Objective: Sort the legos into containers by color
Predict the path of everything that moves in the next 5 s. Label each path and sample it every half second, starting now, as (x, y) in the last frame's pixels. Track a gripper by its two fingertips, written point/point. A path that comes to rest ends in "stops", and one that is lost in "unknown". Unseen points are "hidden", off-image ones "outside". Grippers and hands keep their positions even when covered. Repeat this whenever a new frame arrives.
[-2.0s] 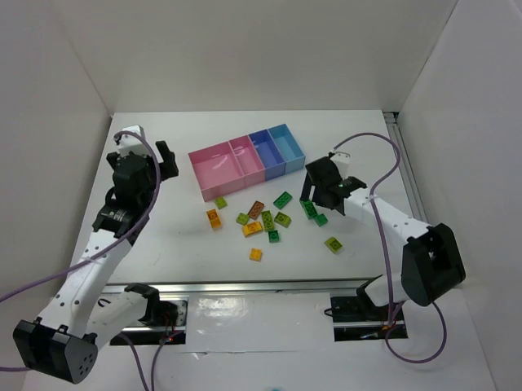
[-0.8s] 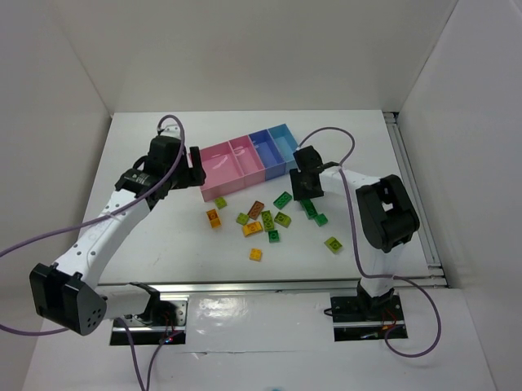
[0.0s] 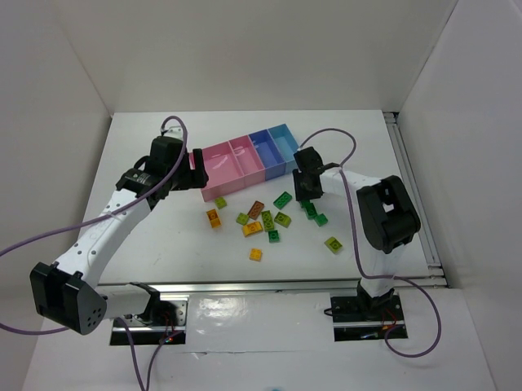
small dark green brick: (305, 201) (299, 178) (283, 141) (278, 141) (277, 141) (277, 141) hidden hidden hidden (283, 144) (283, 144)
dark green rectangular brick: (311, 211) (311, 211) (311, 211) (311, 211) (311, 211) (307, 202) (294, 172) (287, 155) stops
robot's left gripper: (177, 179)/(203, 177) (179, 184)/(206, 183) (182, 186)/(209, 184) (182, 187)/(209, 186) (188, 188)/(214, 187) (189, 189)/(215, 188) (189, 189)/(215, 188) (187, 190)/(213, 188) (205, 192)/(230, 195) (254, 198)/(275, 206) (259, 200)/(280, 208)
robot's right gripper: (300, 199)/(307, 198) (293, 175)/(301, 174) (278, 134)/(290, 135) (298, 159)/(316, 160) (306, 207)/(324, 208) (307, 209)/(316, 209) (297, 162)/(306, 163) (281, 144)/(297, 145) (311, 194)/(333, 199) (310, 215)/(330, 221) (312, 220)/(328, 226)

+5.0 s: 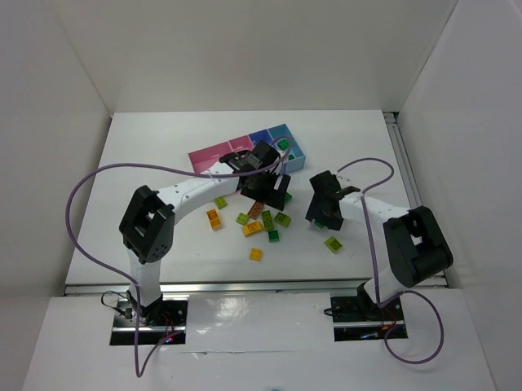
dark green square brick: (321, 222) (320, 221) (320, 214) (321, 212) hidden hidden (285, 149) (285, 149) hidden hidden (285, 149)
robot's left gripper: (259, 200)/(279, 208) (261, 201)/(281, 210) (261, 202)/(281, 211) (262, 202)/(282, 212) (263, 202)/(283, 212) (248, 206)/(269, 215) (241, 198)/(262, 206) (263, 191)/(284, 200) (267, 198)/(286, 206) (274, 196)/(287, 203) (279, 201)/(281, 201)
robot's right gripper: (312, 220)/(328, 226) (316, 220)/(325, 223) (317, 213)/(326, 217) (317, 210)/(326, 213) (316, 203)/(325, 207) (299, 156)/(308, 158) (281, 135)/(294, 139) (332, 154)/(346, 161) (345, 183)/(359, 192) (344, 185)/(358, 194) (343, 189)/(357, 198)

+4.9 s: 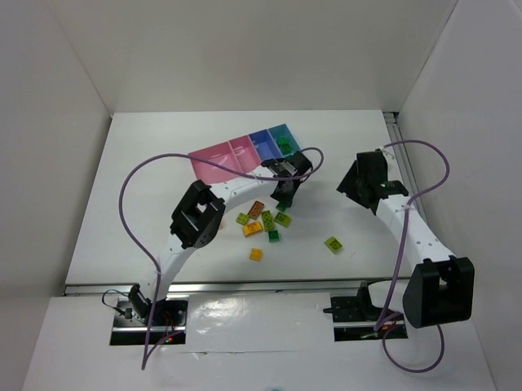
long dark green brick: (284, 203) (286, 161) (286, 149) (286, 151) stops
robot's left gripper: (281, 201)/(283, 202) (286, 159)/(287, 159) (282, 141)/(284, 142) (281, 139)/(296, 140) (284, 143)/(300, 143) (277, 140)/(298, 145) (253, 165)/(276, 172) (251, 165)/(274, 172) (252, 168)/(275, 173) (243, 170)/(267, 175) (245, 171)/(268, 176)
robot's right gripper: (342, 189)/(357, 197) (342, 191)/(356, 199) (342, 193)/(357, 201) (343, 199)/(358, 207) (340, 203)/(357, 212) (328, 208)/(350, 216) (327, 211)/(349, 219) (328, 210)/(350, 219) (327, 212)/(349, 222) (316, 225)/(339, 232) (311, 233)/(334, 239)

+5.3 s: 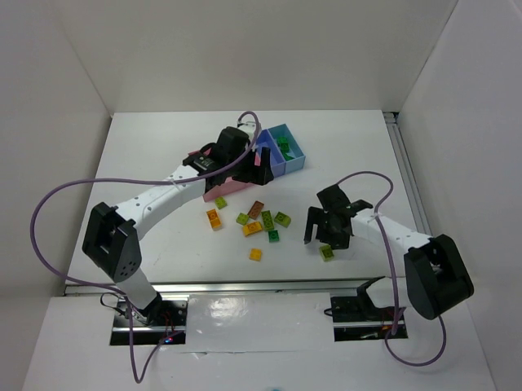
lime green brick: (326, 253) (322, 253) (301, 208) hidden hidden (263, 146) stops
lime green brick: (282, 219) (282, 219) (282, 219) (282, 219) (282, 219) (282, 219) (282, 219) (282, 219) (283, 219) (287, 212) (279, 179)
robot's left gripper: (245, 171)/(269, 177) (245, 172)/(268, 177) (216, 159)/(239, 159) (196, 169)/(219, 164) (188, 171)/(211, 165) (190, 171)/(212, 165) stops
robot's right gripper: (307, 242)/(330, 247) (312, 252)/(325, 255) (300, 217)/(309, 219) (273, 150)/(281, 151) (263, 137)/(271, 138) (260, 136)/(275, 138) (287, 165)/(303, 167) (280, 212)/(299, 209) (276, 225)/(295, 219) (284, 218)/(292, 215) (273, 176)/(281, 174)

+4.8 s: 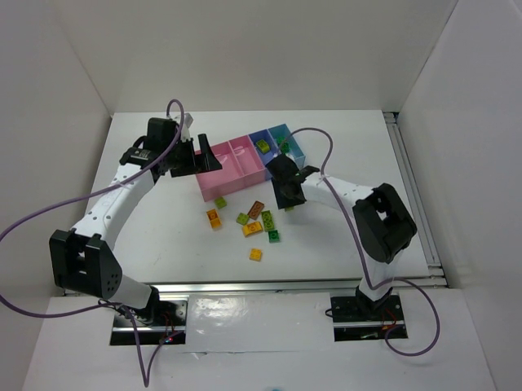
lime green brick: (288, 204) (266, 146) (267, 144) (266, 154) (268, 161) (268, 161) (268, 161) (268, 161) hidden (268, 161) (268, 161)
long lime green brick: (268, 221) (268, 221) (268, 221) (268, 221) (268, 221) (268, 221) (268, 221) (269, 219) (268, 195) (269, 156) (270, 156)
robot's left gripper: (195, 171)/(217, 167) (191, 171)/(213, 166) (188, 166)/(210, 161) (188, 167)/(210, 162) (187, 167)/(209, 162) (186, 173)/(209, 168) (186, 173)/(209, 168) (185, 173)/(208, 168) (185, 176)/(208, 174) (188, 184)/(211, 181) (191, 188)/(215, 185)
robot's right gripper: (284, 205)/(292, 203) (264, 141)/(273, 141) (269, 143)/(277, 143) (262, 144)/(277, 144) (276, 163)/(293, 163) (257, 213)/(275, 210) (260, 220)/(273, 217) (264, 222)/(273, 221) (263, 196)/(271, 194) (269, 158)/(278, 157) (259, 146)/(276, 145)

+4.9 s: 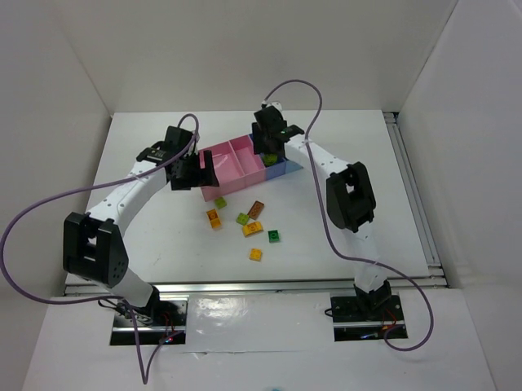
small lime green square brick: (242, 218) (242, 218) (242, 218) (243, 220) hidden hidden hidden (257, 145) stops
long orange brick: (214, 219) (214, 219) (214, 219) (214, 219) (214, 219) (214, 219) (214, 219) (214, 219) (213, 214) (216, 176) (216, 176)
robot's left gripper: (191, 188)/(214, 185) (185, 187)/(208, 183) (173, 189)/(196, 182) (173, 189)/(196, 182) (175, 188)/(199, 181) (189, 197)/(214, 194) (199, 218)/(223, 214) (205, 220)/(223, 215) (208, 215)/(213, 214) (213, 169)/(218, 168) (202, 172)/(222, 167)
robot's right gripper: (260, 149)/(277, 148) (257, 175)/(270, 172) (229, 220)/(244, 208) (234, 226)/(246, 215) (235, 200)/(242, 195) (257, 137)/(266, 135) (256, 143)/(275, 140) (271, 145)/(293, 141) (275, 161)/(296, 158) (257, 196)/(276, 189) (244, 222)/(262, 211)

